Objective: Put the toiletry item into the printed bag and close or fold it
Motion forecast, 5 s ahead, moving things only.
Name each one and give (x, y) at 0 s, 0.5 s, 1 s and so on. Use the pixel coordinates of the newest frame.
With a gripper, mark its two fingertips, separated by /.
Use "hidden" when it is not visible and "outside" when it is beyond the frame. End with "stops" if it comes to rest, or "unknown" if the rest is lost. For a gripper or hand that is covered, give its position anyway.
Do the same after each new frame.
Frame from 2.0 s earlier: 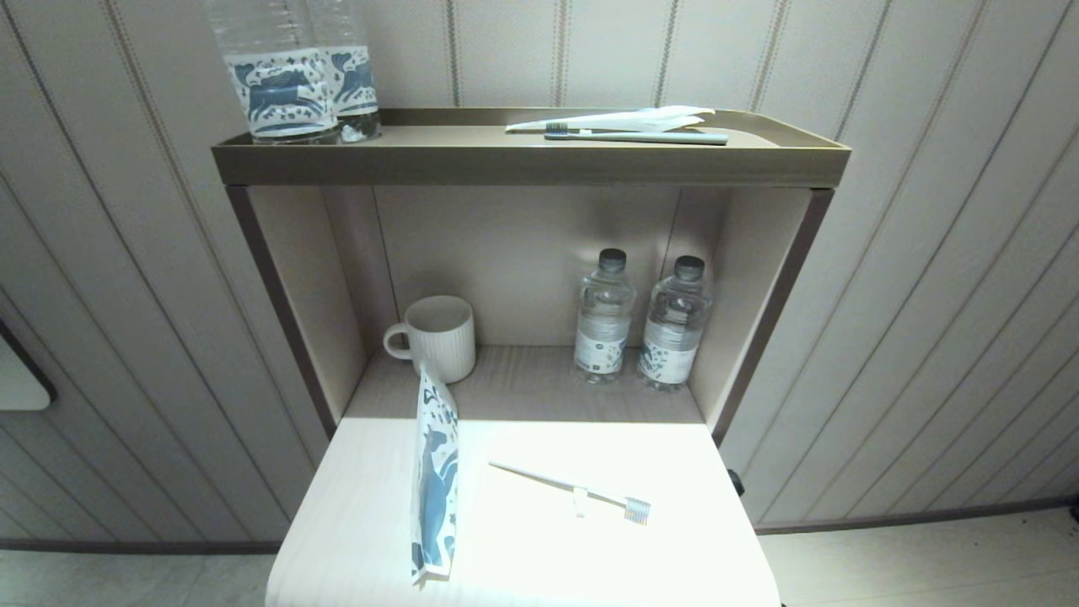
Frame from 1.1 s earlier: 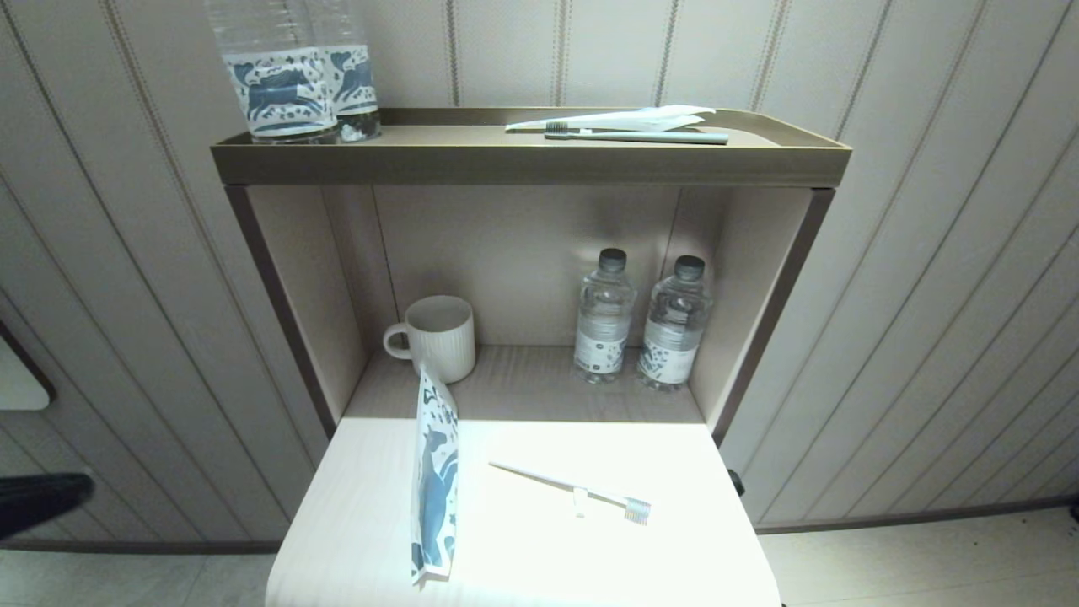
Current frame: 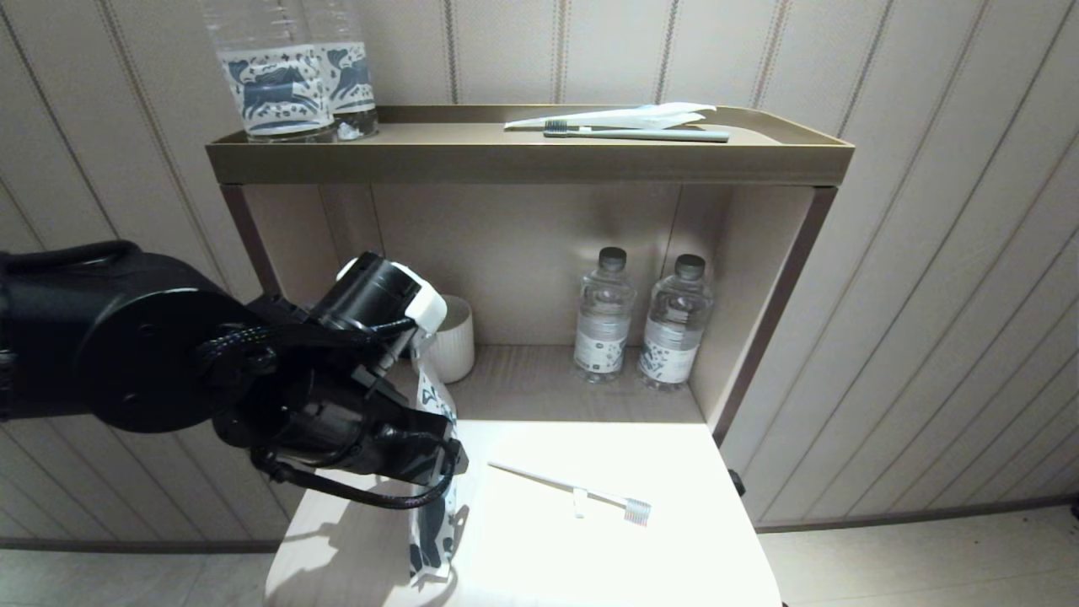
white zip bag with blue horse print: (437, 470) (441, 472) (445, 474) (457, 464) (481, 428) (509, 399) (592, 461) (685, 519) (783, 566) (782, 577) (764, 564)
robot's left gripper: (383, 448)/(464, 468) (385, 458)/(472, 479) (428, 465)/(439, 467) (445, 458)/(448, 459) (433, 434)/(435, 435) (460, 433)/(461, 436) (515, 486)/(516, 491) (564, 543)/(565, 549) outside (617, 592)/(618, 598) (624, 583)/(624, 590)
robot's right gripper: outside outside outside outside outside outside outside (921, 533)/(871, 451) outside/(805, 442) outside/(753, 442) (789, 581)/(706, 422)

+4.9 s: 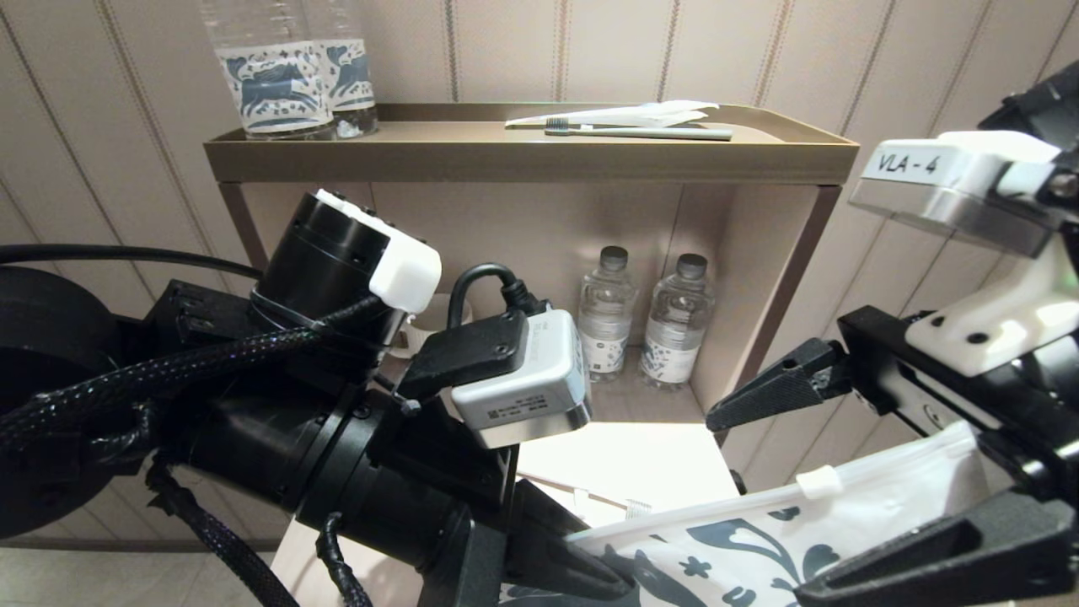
white zip bag with blue horse print: (765, 565) (752, 561) (738, 557) (725, 553) (721, 555) (717, 556) (717, 553) (710, 544) (706, 544) (711, 545) (717, 546)
robot's left gripper: (624, 584)/(624, 590) (620, 584)/(621, 590) (628, 547)/(635, 597) (655, 379)/(720, 481) (676, 377)/(767, 488) (692, 376)/(800, 508) (711, 397)/(834, 555) (741, 427)/(809, 514) (774, 466)/(776, 469) (753, 450)/(756, 454) (714, 396)/(787, 475)
robot's right gripper: (799, 594)/(706, 419) (739, 506)/(725, 479) (733, 506)/(730, 500) (730, 515)/(727, 509) (732, 531)/(729, 524) (716, 516)/(714, 510) (712, 513)/(709, 507) (706, 509)/(703, 503) (700, 510)/(698, 504) (707, 506)/(705, 501) (719, 516)/(716, 509)

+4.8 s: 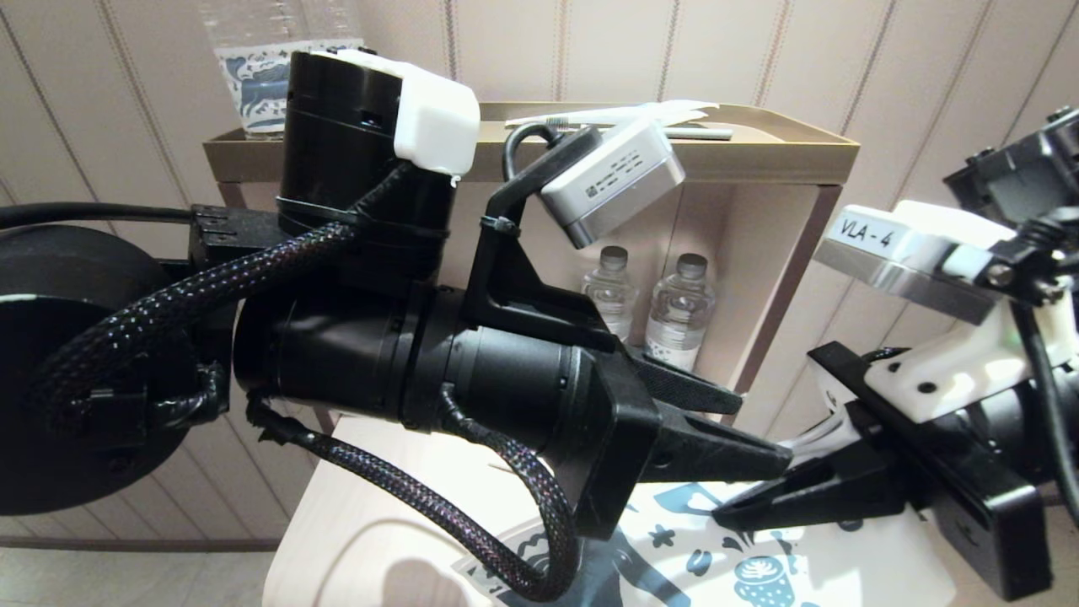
robot's left gripper: (732, 415)/(780, 466) (697, 404)/(788, 513) (701, 385)/(812, 516) (701, 404)/(809, 542) (747, 474)/(764, 499) (752, 462)/(769, 486) (727, 424)/(805, 531) (716, 409)/(823, 557) (725, 429)/(795, 529) (759, 466)/(761, 470) (735, 497)/(738, 502)

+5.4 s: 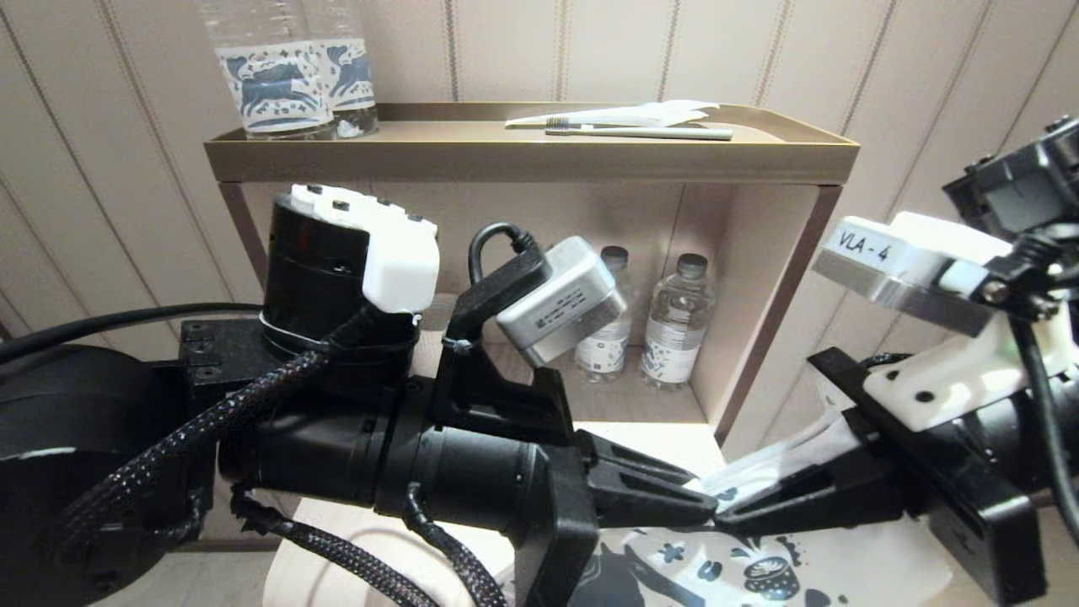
white zip bag with blue horse print: (722, 555) (734, 561) (752, 565) (759, 560) (764, 565) (764, 568) (764, 565) (765, 562) (762, 551) (756, 532) (761, 520)
robot's left gripper: (697, 517)/(699, 521) (649, 543)/(650, 547) (577, 577)/(578, 581) (540, 594)/(541, 599) outside outside outside outside outside (548, 531)/(565, 592) (512, 506)/outside
robot's right gripper: (720, 504)/(717, 498) (735, 500)/(732, 494) (746, 490)/(743, 484) (756, 482)/(753, 476) (759, 483)/(756, 476) (758, 486)/(755, 480) (757, 486)/(754, 480) (757, 487)/(754, 481) (754, 481)/(751, 475) (744, 466)/(742, 460) (750, 455)/(748, 449)

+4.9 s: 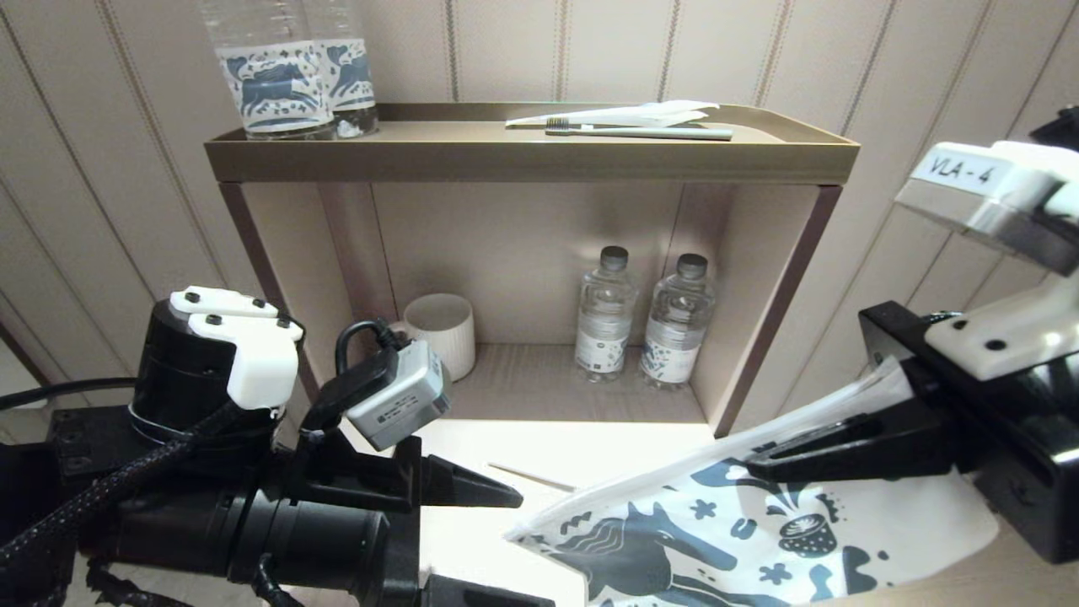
white zip bag with blue horse print: (759, 521) (774, 511) (786, 503) (783, 501) (807, 501) (806, 471) (786, 445) (778, 461) (777, 456) (777, 450) (776, 444)
robot's left gripper: (520, 507)/outside (507, 462)/(542, 568) (533, 462)/(571, 580) (560, 466)/(603, 602) (564, 456)/(613, 586) (566, 452)/(616, 580) (569, 443)/(622, 565) (574, 434)/(628, 553) (576, 438)/(631, 560) stops
robot's right gripper: (748, 459)/(745, 453) (773, 443)/(770, 437) (781, 436)/(778, 430) (776, 438)/(772, 432) (809, 429)/(805, 423) (832, 395)/(827, 390) (811, 362)/(807, 358) (801, 382)/(797, 377) (808, 363)/(804, 358) stops

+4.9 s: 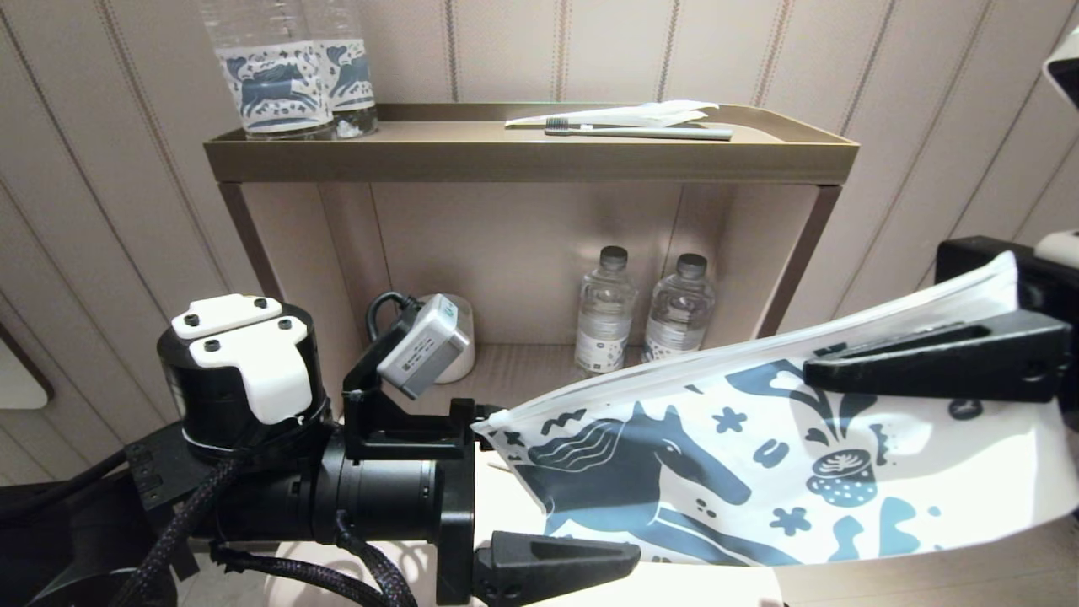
white zip bag with blue horse print: (777, 445) (772, 443) (766, 440) (750, 438) (714, 438) (669, 432) (592, 399) (518, 369) (500, 366) (492, 364) (479, 361)
robot's left gripper: (581, 438)/(637, 559) (597, 453)/(634, 528) (613, 487)/(615, 489) (612, 491)/(613, 494) (605, 499)/(607, 502) (580, 482)/(581, 485) (512, 440)/(513, 442) (470, 425)/(471, 427) (455, 427)/(457, 428) (447, 420)/(449, 421) (444, 417)/(446, 418)
robot's right gripper: (803, 362)/(798, 358) (797, 366)/(793, 362) (787, 367)/(783, 363) (797, 400)/(764, 361) (861, 386)/(788, 310) (918, 369)/(828, 288) (875, 413)/(852, 351) (855, 464)/(862, 400) (807, 481)/(828, 421) (763, 480)/(764, 478) (687, 500)/(702, 457)

